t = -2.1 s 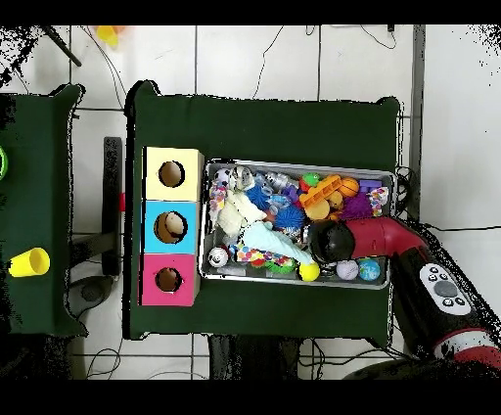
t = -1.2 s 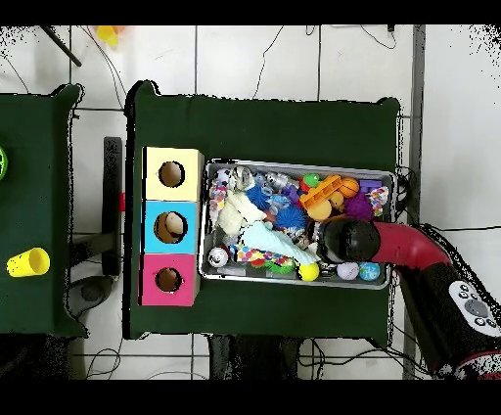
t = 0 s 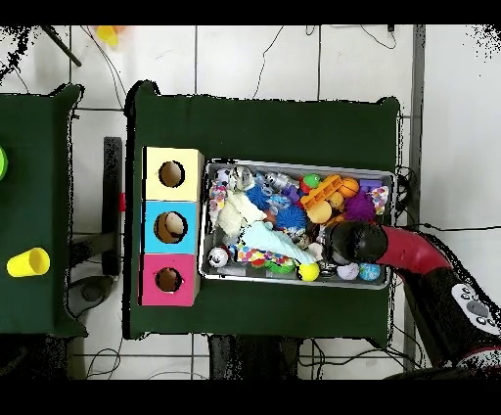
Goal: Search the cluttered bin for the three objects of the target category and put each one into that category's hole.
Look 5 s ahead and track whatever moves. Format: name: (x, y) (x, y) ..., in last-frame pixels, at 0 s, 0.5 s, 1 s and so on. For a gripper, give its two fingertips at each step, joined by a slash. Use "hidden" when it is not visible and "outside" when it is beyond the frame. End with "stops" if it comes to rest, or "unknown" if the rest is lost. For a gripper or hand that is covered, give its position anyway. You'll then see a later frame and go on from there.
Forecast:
gripper: (316, 233)/(329, 237) (316, 230)/(329, 234) (313, 229)/(326, 232) (309, 229)/(322, 232) (306, 229)/(320, 232) (298, 228)/(311, 232) (279, 226)/(292, 230) (265, 222)/(278, 227) (262, 221)/(275, 226) (267, 221)/(280, 227) (287, 228)/(299, 235)

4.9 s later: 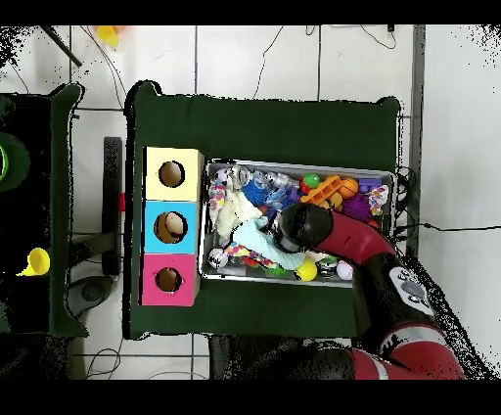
gripper: (278, 225)/(290, 231) (308, 232)/(320, 240) (340, 235)/(351, 244) (355, 232)/(366, 240) (358, 225)/(369, 233) (358, 223)/(369, 231) (354, 219)/(365, 227) (348, 216)/(359, 224) (345, 213)/(357, 220) (339, 211)/(352, 218) (340, 212)/(352, 219)

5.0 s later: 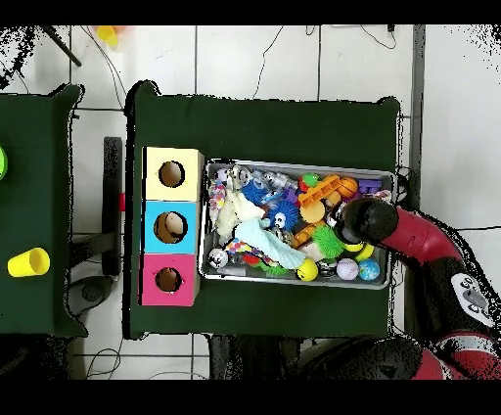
long orange building block: (319, 190) (319, 190) (319, 190) (319, 190) (316, 185) (309, 179) (305, 176) (306, 177) (312, 178) (319, 181) (319, 181)
round wooden piece: (312, 212) (311, 213) (309, 214) (307, 215) (302, 220) stops
gripper: (340, 212)/(352, 219) (336, 208)/(348, 216) (333, 207)/(345, 215) (333, 206)/(344, 215) (322, 196)/(333, 205) (304, 190)/(314, 200) (303, 190)/(313, 199) (302, 191)/(311, 201) (307, 193)/(316, 203) (326, 204)/(335, 215) (354, 215)/(363, 227)

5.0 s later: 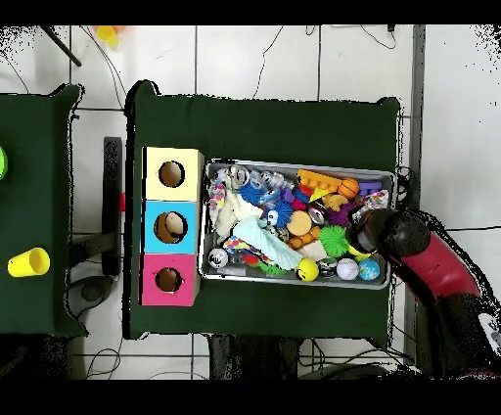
small tan toy animal: (335, 202) (335, 202) (335, 202) (335, 202) (334, 203) (330, 202) (330, 202) (330, 204) (329, 210) stops
gripper: (356, 216)/(365, 228) (357, 222)/(366, 233) (354, 214)/(364, 225) (360, 202)/(370, 213) (351, 192)/(361, 203) (337, 187)/(348, 197) (338, 188)/(348, 198) (340, 198)/(349, 209) (340, 209)/(349, 219) (337, 208)/(347, 218) (329, 199)/(339, 209)

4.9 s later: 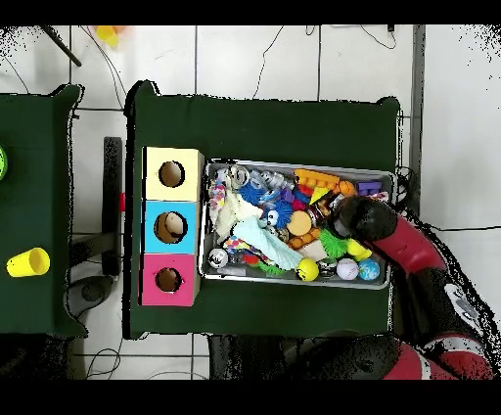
gripper: (331, 201)/(341, 211) (329, 197)/(332, 200) (329, 198)/(329, 198) (324, 198)/(324, 199) (328, 197)/(328, 198) (341, 193)/(342, 194) (303, 187)/(304, 187) (268, 187)/(269, 187) (244, 189)/(245, 190) (222, 198)/(222, 198) (202, 203)/(202, 204)

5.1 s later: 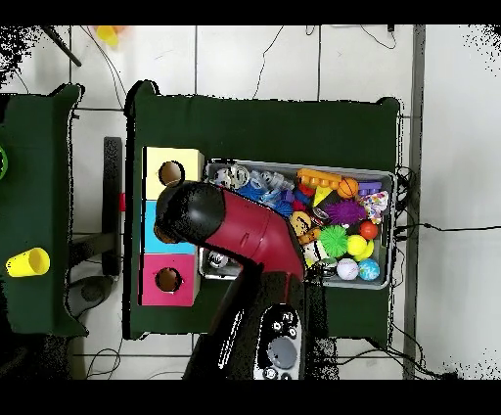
small tan toy animal: hidden hidden hidden hidden (179, 288) (180, 288) (179, 287) (174, 281) stops
gripper: (201, 204)/(202, 205) (186, 220)/(187, 221) (182, 237)/(183, 238) (178, 266)/(178, 267) (180, 285)/(180, 285) (186, 286)/(186, 287) (182, 284)/(183, 284) (173, 282)/(174, 282) (168, 276)/(180, 287) stops

